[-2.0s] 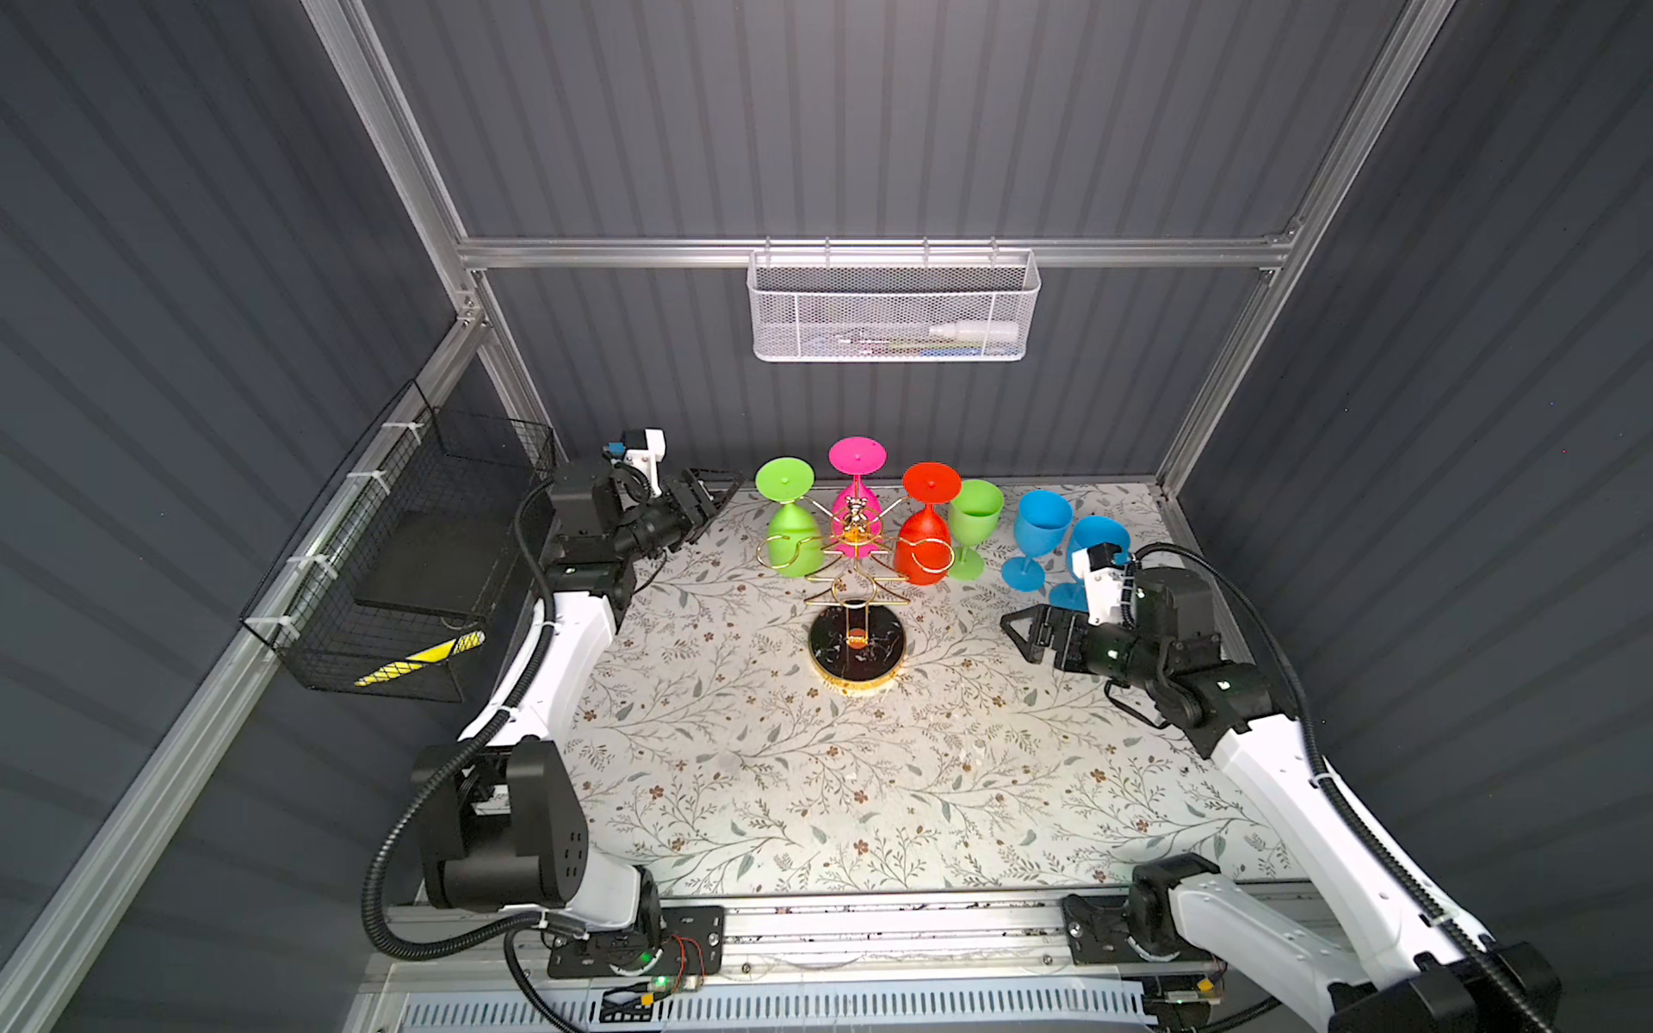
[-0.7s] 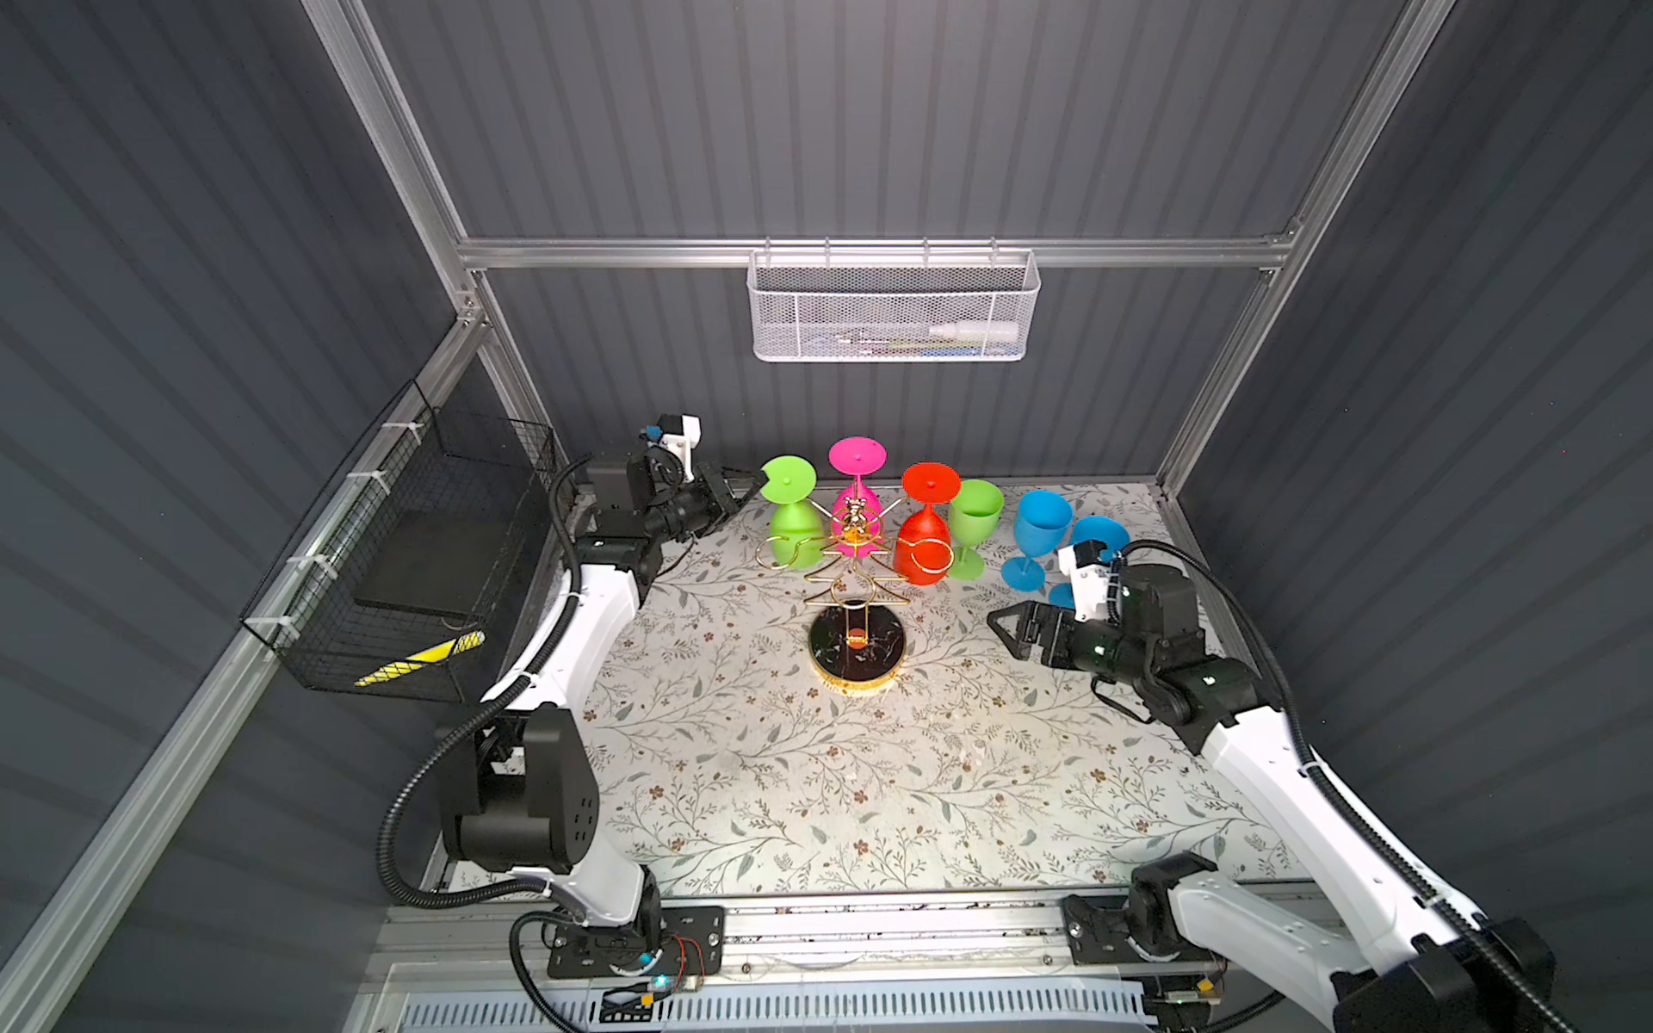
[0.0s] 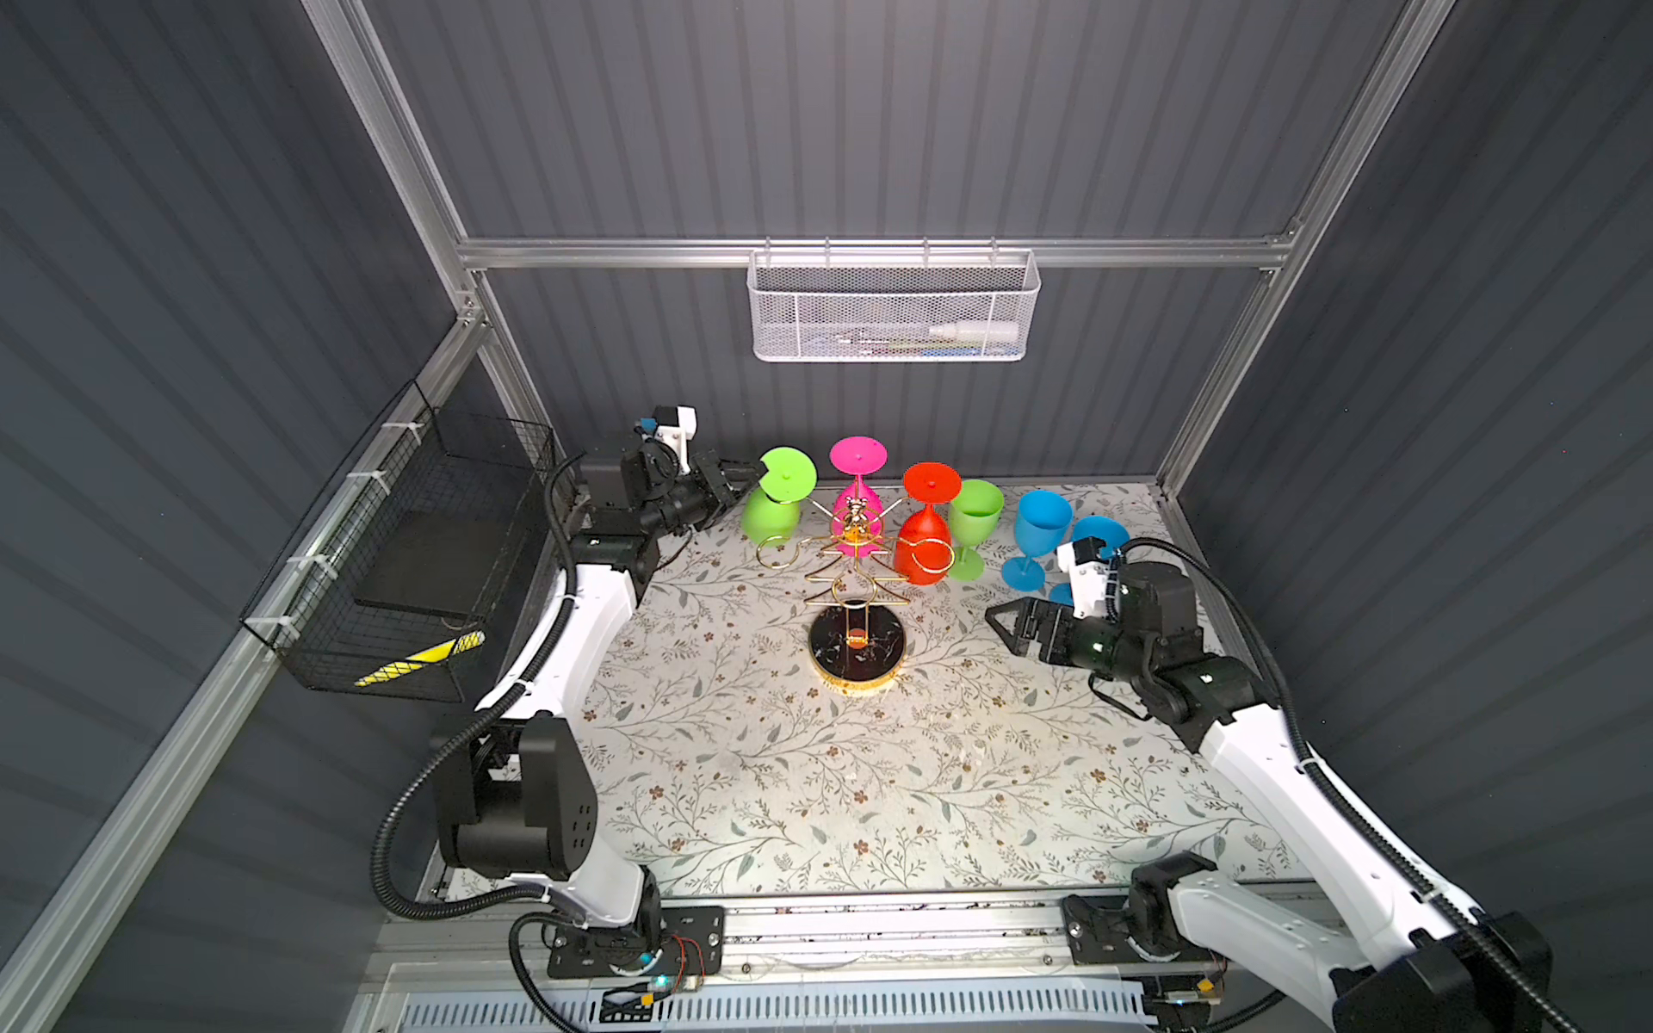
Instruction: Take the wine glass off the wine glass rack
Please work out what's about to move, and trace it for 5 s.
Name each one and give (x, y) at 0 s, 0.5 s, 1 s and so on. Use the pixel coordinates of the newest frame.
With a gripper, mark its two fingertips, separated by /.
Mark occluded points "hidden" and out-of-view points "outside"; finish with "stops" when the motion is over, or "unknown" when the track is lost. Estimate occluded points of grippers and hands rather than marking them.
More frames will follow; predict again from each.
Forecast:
green plastic wine glass: (777, 501) (783, 496) (784, 503) (789, 500) (795, 491) (801, 482) (777, 466) (735, 444) (713, 421) (784, 442) (870, 473)
robot's left gripper: (765, 468)/(766, 466) (766, 459)/(767, 458) (766, 467)/(767, 466) (787, 475)/(787, 474) (790, 474)/(791, 473) (789, 459)/(790, 457) (759, 436)/(760, 435) (701, 412)/(702, 411) (676, 397)/(676, 396) (754, 410)/(754, 410) (827, 434)/(827, 433)
robot's right gripper: (986, 610)/(1032, 617) (986, 610)/(1033, 617) (987, 610)/(1033, 616) (987, 610)/(1033, 617) (988, 610)/(1034, 616) (987, 610)/(1033, 616) (988, 611)/(1034, 617) (998, 604)/(1048, 607) (1012, 578)/(1066, 565) (965, 566)/(1013, 522) (922, 566)/(967, 505)

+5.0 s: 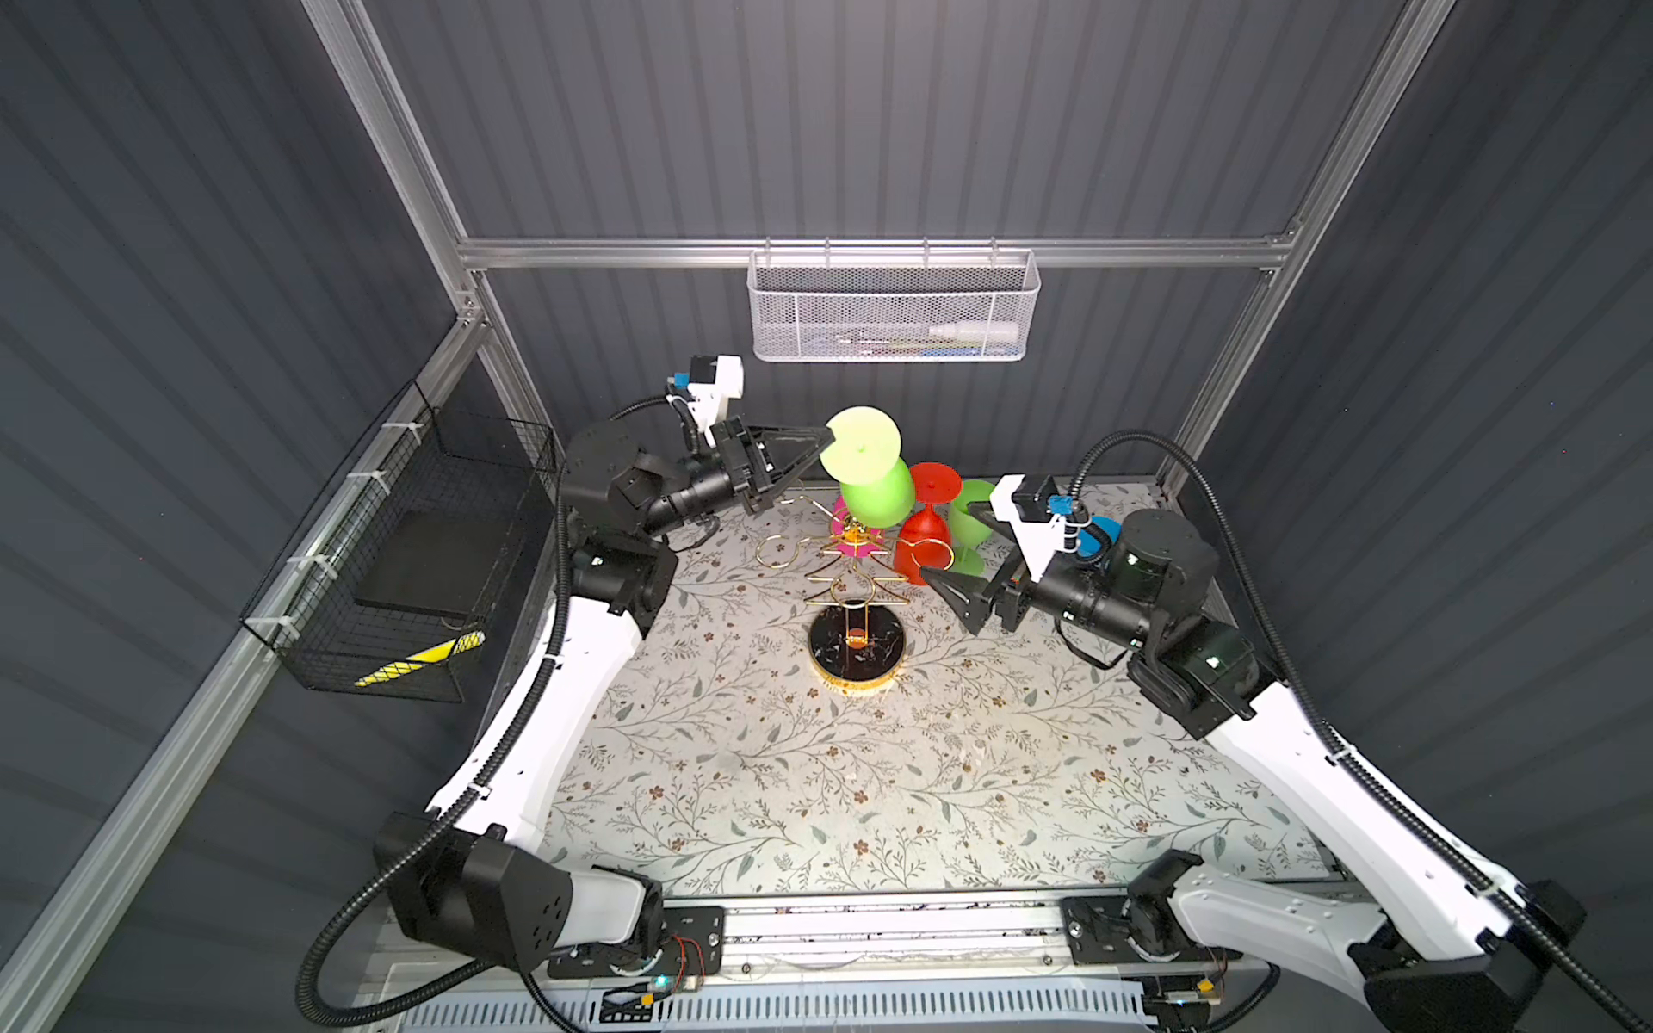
green plastic wine glass: (870, 473) (891, 491) (896, 486) (896, 480) (904, 483) (904, 491) (902, 495) (930, 512) (971, 554) (973, 585) (954, 590)
robot's left gripper: (827, 434)/(827, 433) (851, 448)/(851, 447) (855, 448)/(855, 447) (855, 444)/(855, 442) (855, 442)/(855, 441) (860, 445)/(859, 444) (860, 454)/(860, 453) (860, 451)/(858, 438) (829, 453)/(846, 461) (863, 477)/(883, 511) (889, 493)/(906, 529)
robot's right gripper: (922, 566)/(967, 505) (902, 540)/(950, 478) (881, 524)/(925, 462) (871, 522)/(912, 465) (881, 524)/(916, 475) (884, 538)/(928, 478) (878, 532)/(914, 484) (898, 541)/(934, 496) (953, 597)/(991, 562) (951, 604)/(990, 578) (932, 609)/(969, 586)

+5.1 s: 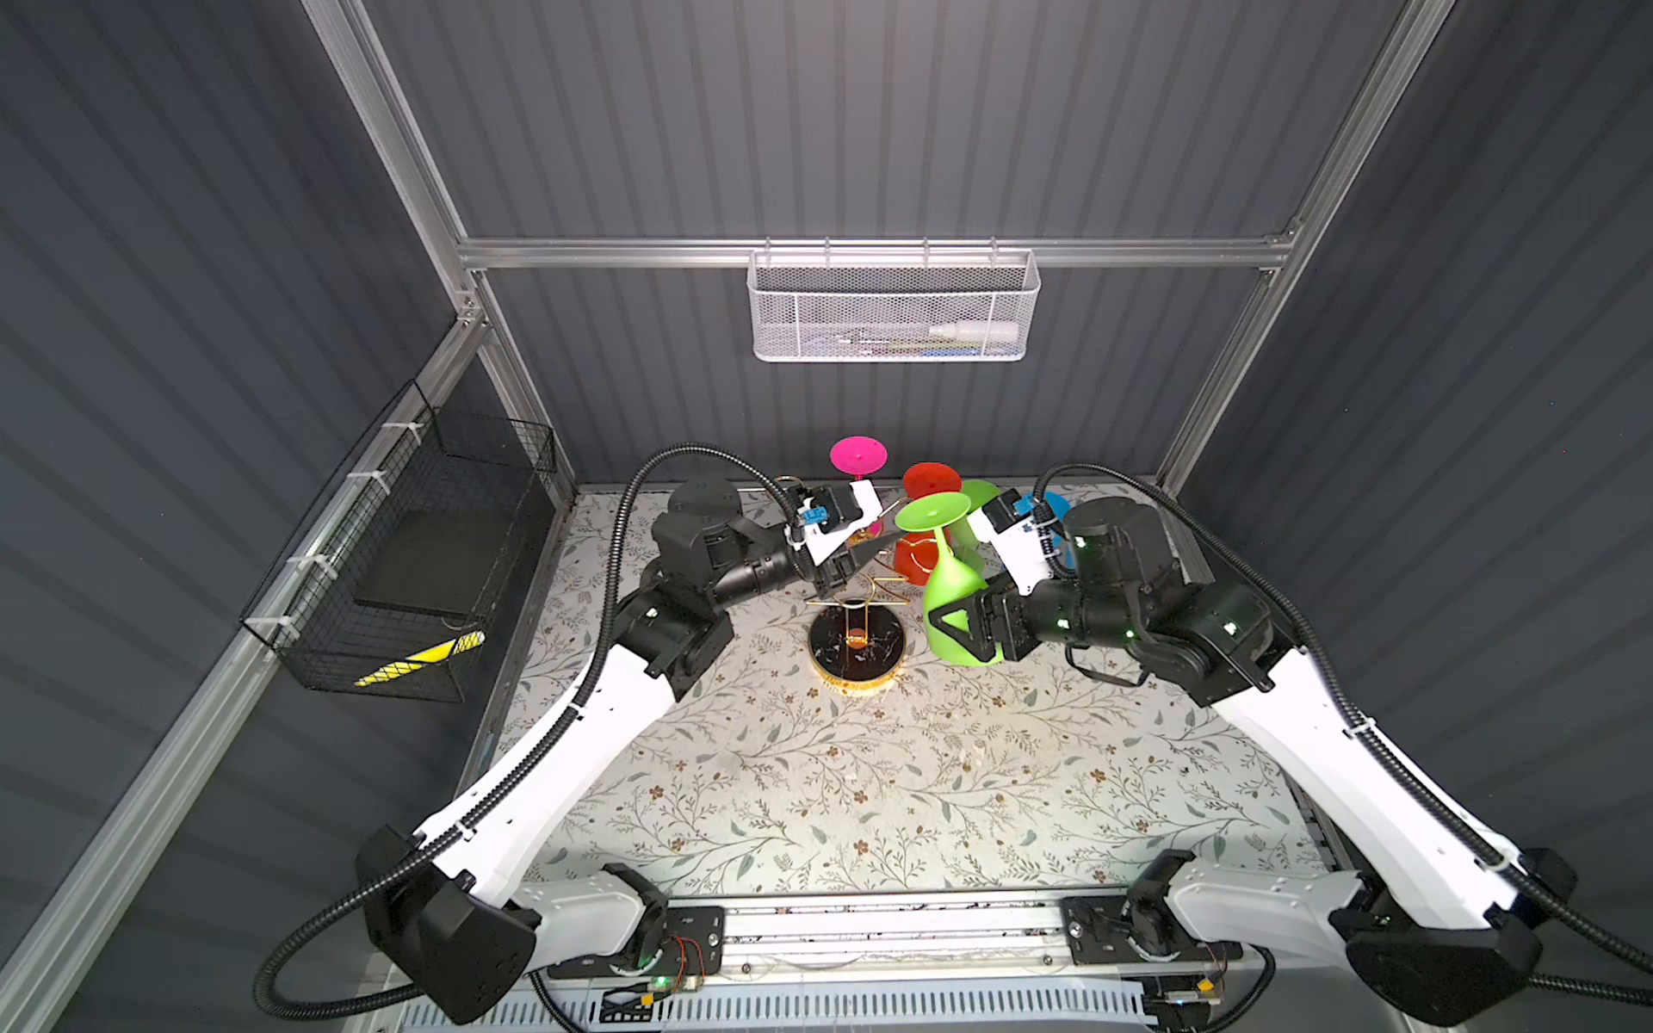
green plastic wine glass: (950, 591) (943, 597) (948, 581) (955, 560) (958, 549) (958, 546) (982, 538) (1048, 553) (1082, 630) (1113, 646) (1148, 622)
robot's left gripper: (892, 494)/(908, 530) (903, 515)/(906, 523) (887, 519)/(889, 522) (873, 514)/(876, 516) (870, 509)/(872, 511) (870, 509)/(872, 511) (862, 502)/(879, 517) (800, 471)/(857, 501) (731, 478)/(806, 495) (630, 504)/(714, 500) (641, 524)/(720, 520)
robot's right gripper: (928, 612)/(965, 589) (916, 614)/(952, 593) (927, 607)/(974, 578) (1004, 597)/(1036, 570) (1013, 577)/(1035, 563) (1004, 556)/(1009, 553) (1012, 553)/(1012, 553) (1113, 563)/(1113, 563) (1122, 630)/(1123, 630) (1153, 640)/(1154, 640) (1188, 622)/(1188, 622)

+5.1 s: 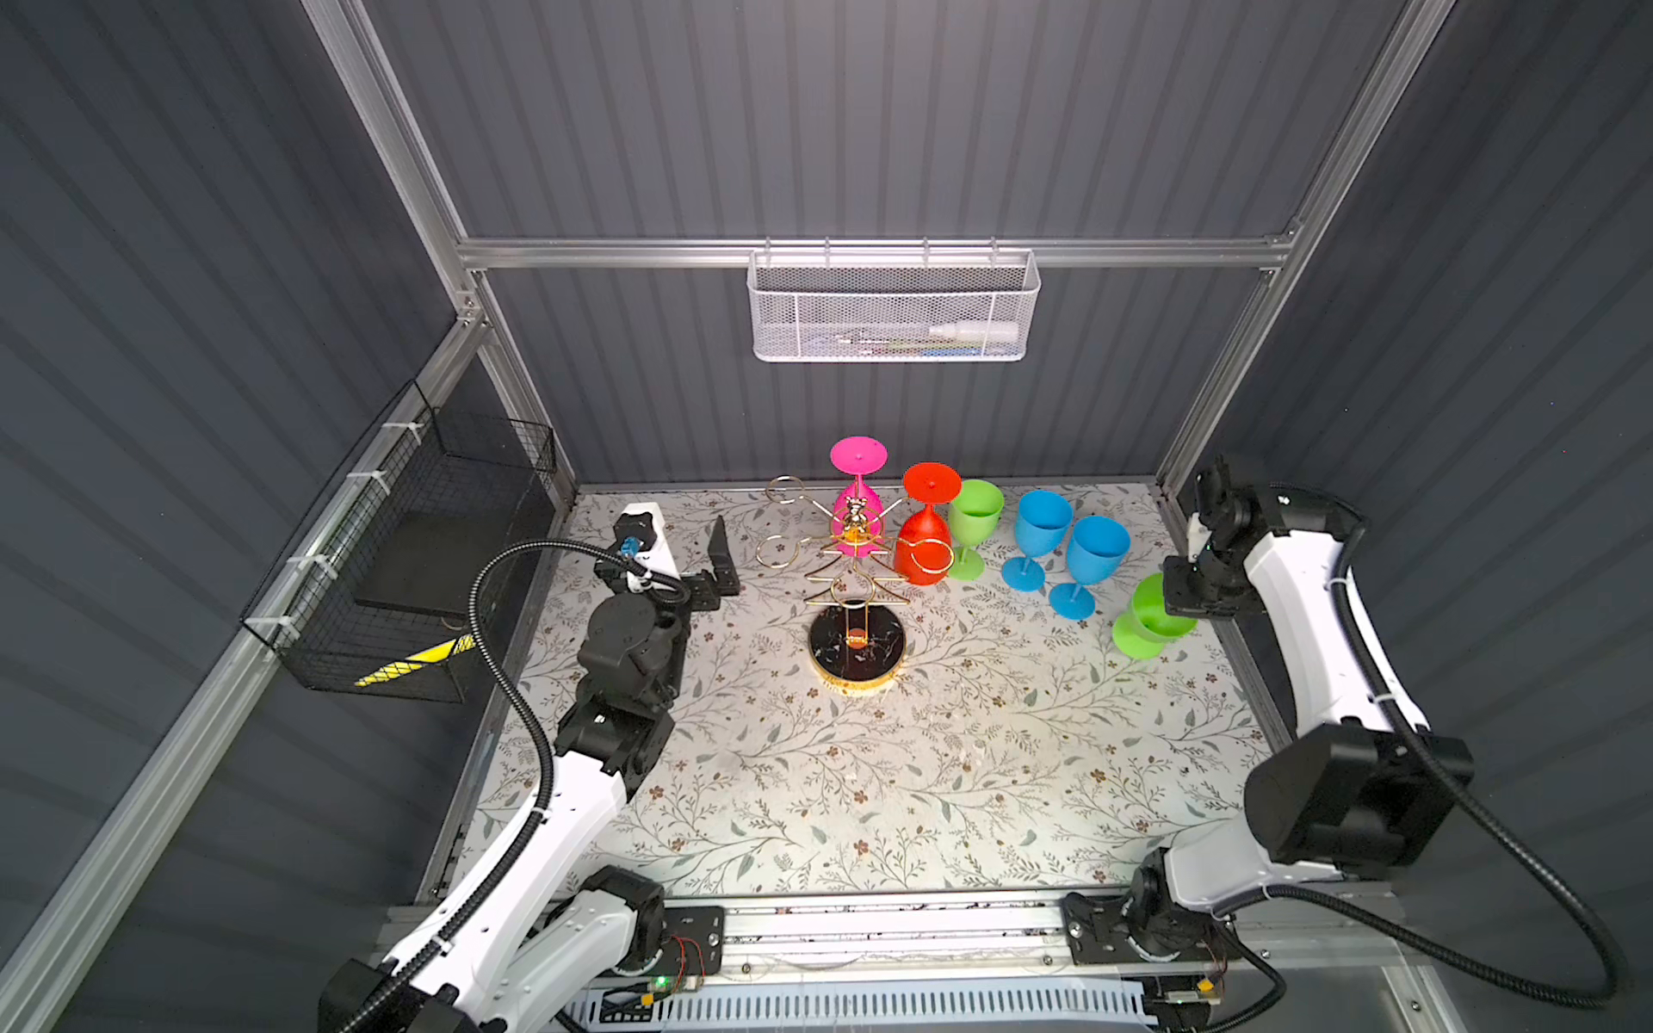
robot's left gripper: (641, 525)/(720, 520) (636, 524)/(717, 519) (634, 525)/(715, 520) (634, 526)/(715, 521) (630, 525)/(712, 521) (616, 530)/(700, 523) (610, 537)/(695, 530) stops
robot's right gripper: (1193, 610)/(1194, 610) (1185, 589)/(1185, 589) (1167, 583)/(1187, 587) (1191, 529)/(1220, 539) (1068, 510)/(1085, 519) (973, 483)/(986, 493) (942, 474)/(953, 483) (947, 472)/(947, 472) (945, 466)/(946, 466) (930, 475)/(930, 475) (940, 484)/(940, 484)

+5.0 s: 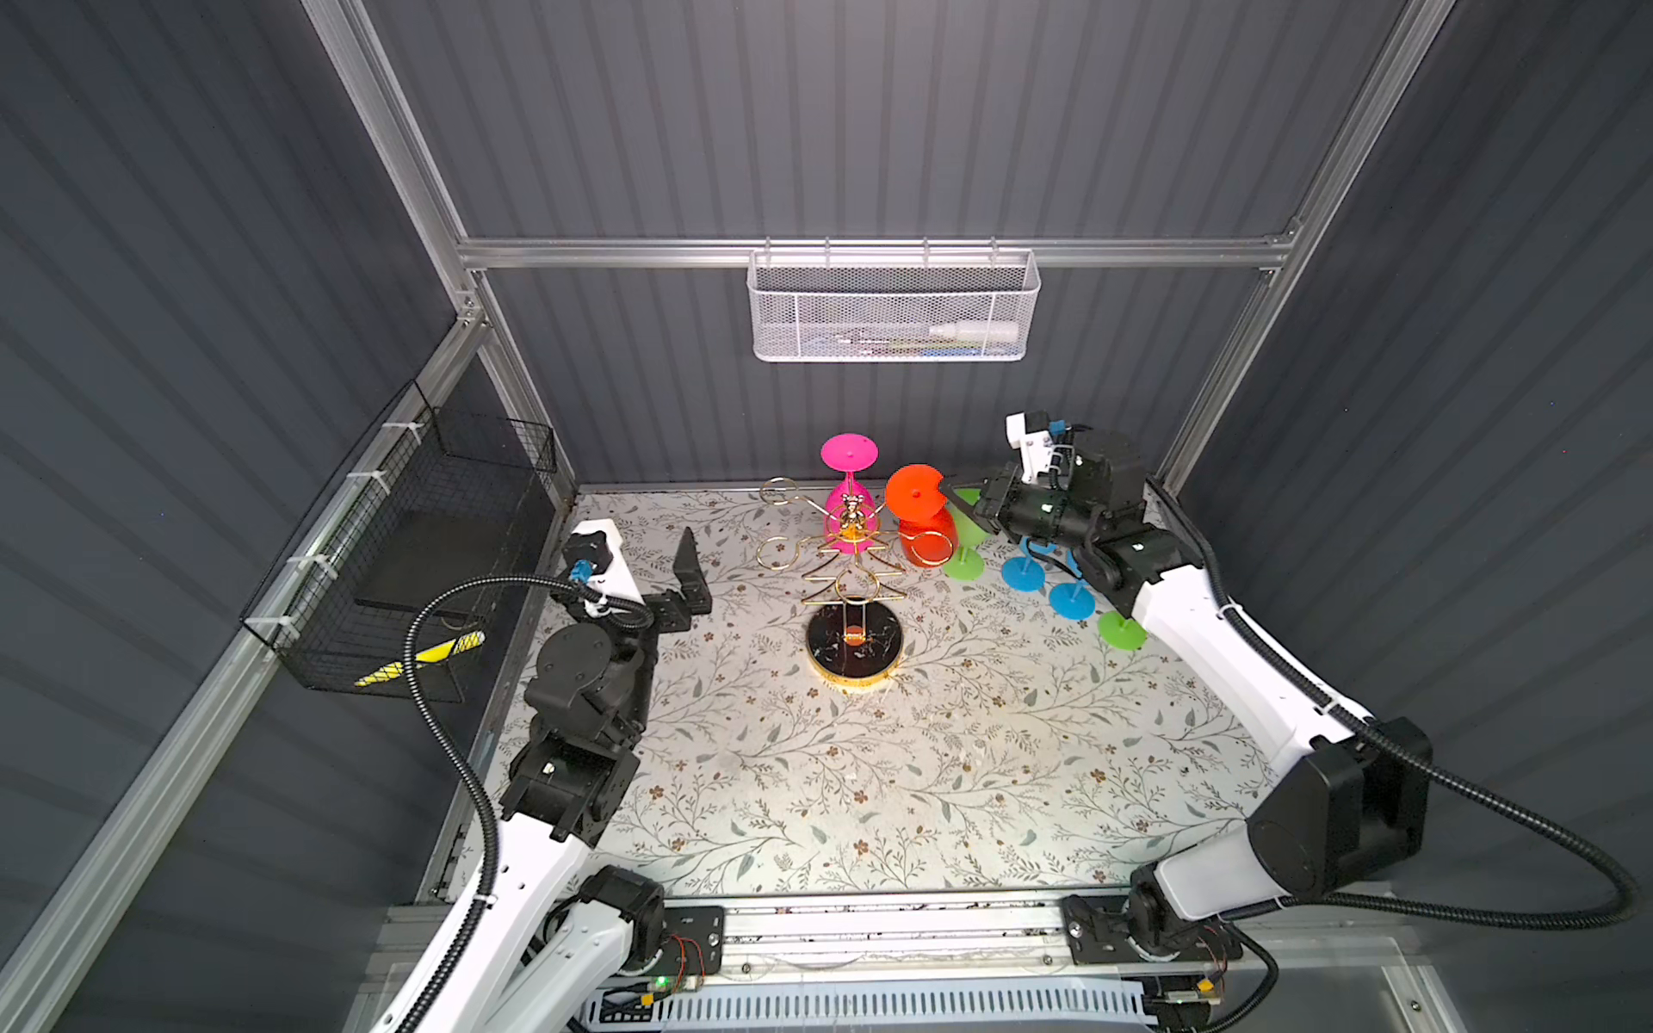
red-orange plastic wine glass: (922, 519) (974, 522) (985, 499) (976, 495) (944, 510) (938, 507) (933, 496) (925, 482) stops
robot's left gripper: (603, 540)/(689, 532) (624, 525)/(701, 521) (734, 463)/(784, 476) (838, 473)/(860, 493) (893, 492)/(907, 511) (921, 507)/(924, 513) (922, 508)/(922, 509) (888, 468)/(888, 469) stops
robot's right gripper: (940, 484)/(940, 484) (992, 487)/(992, 487) (1032, 473)/(1032, 473) (1005, 483)/(1005, 483) (965, 502)/(965, 502) (953, 502)/(953, 501) (958, 501)/(971, 493) (999, 534)/(1050, 499) (972, 542)/(1024, 483) (940, 531)/(986, 468) (910, 512)/(951, 443)

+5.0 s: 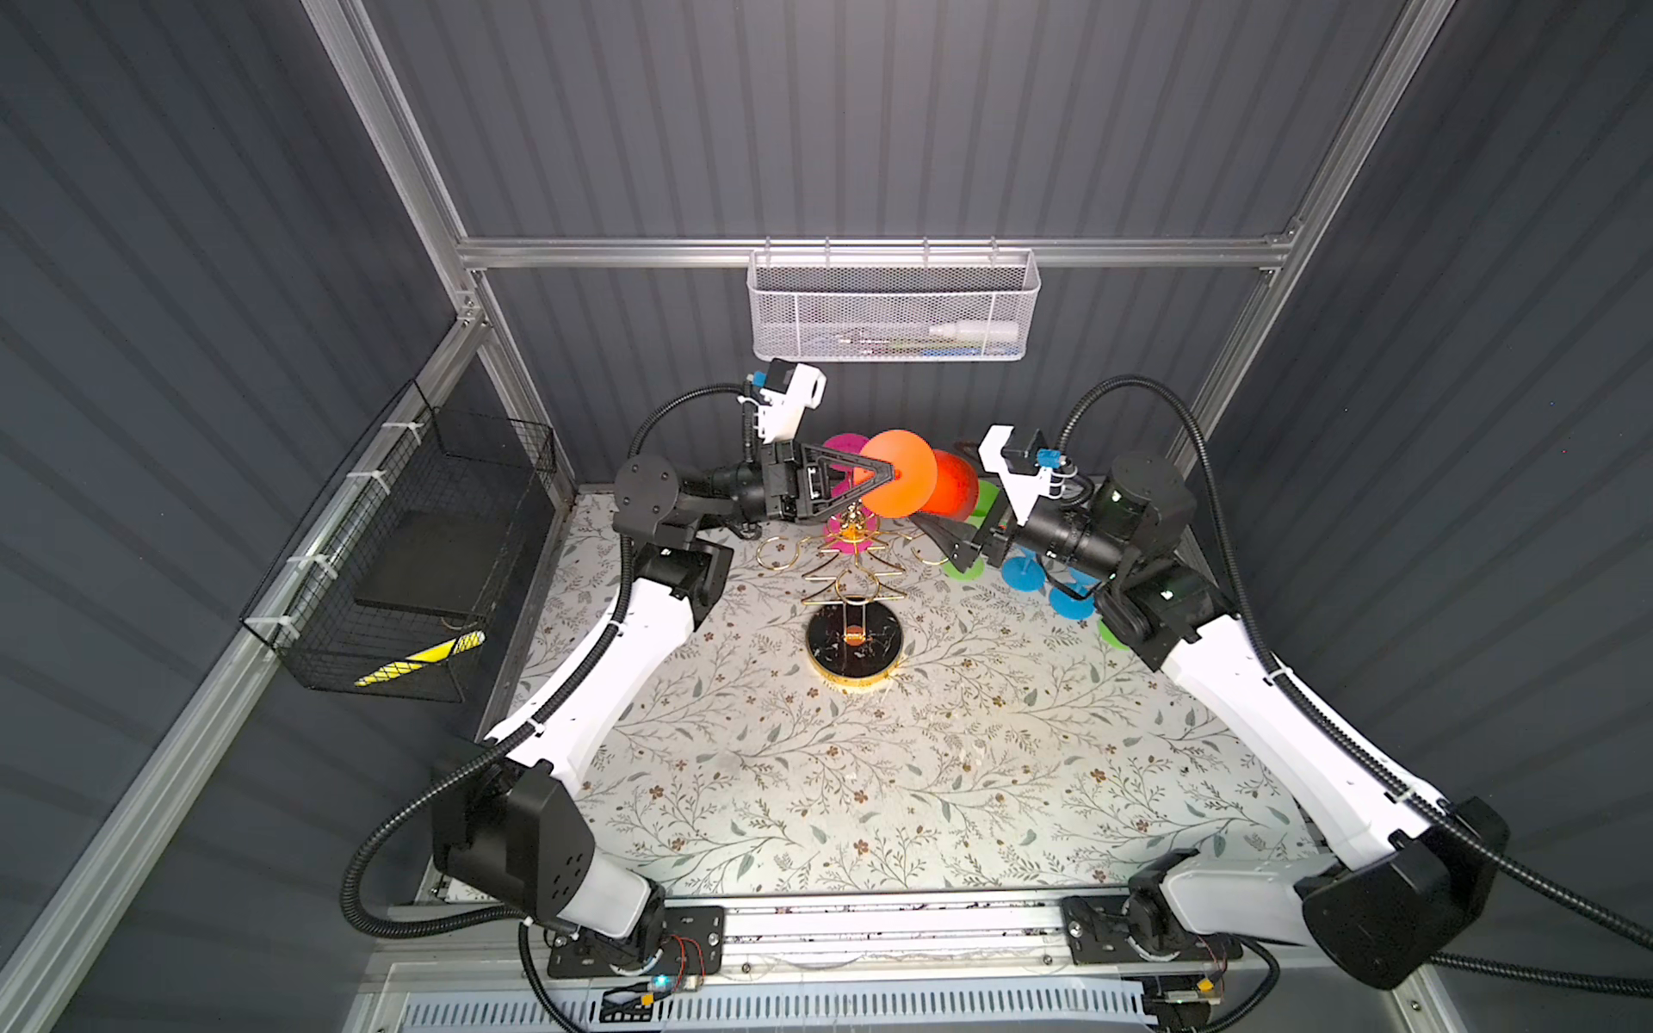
red-orange plastic wine glass: (925, 480) (925, 478) (938, 484) (950, 514) (940, 538) (923, 570) (915, 578) (913, 556) (908, 534) (904, 526) (906, 520)
robot's left gripper: (891, 473)/(891, 472) (893, 468)/(892, 467) (894, 470)/(884, 463) (834, 479)/(855, 500) (827, 481)/(857, 522) (834, 481)/(861, 522) (851, 506)/(857, 517) (834, 501)/(836, 504) (817, 499)/(819, 501) stops
robot's right gripper: (910, 512)/(951, 443) (900, 512)/(935, 453) (909, 515)/(943, 462) (926, 543)/(958, 501) (917, 555)/(948, 519) (895, 590)/(925, 559) (878, 595)/(908, 567) (923, 572)/(957, 539) (980, 554)/(1010, 532) (949, 535)/(965, 527) (951, 526)/(951, 526)

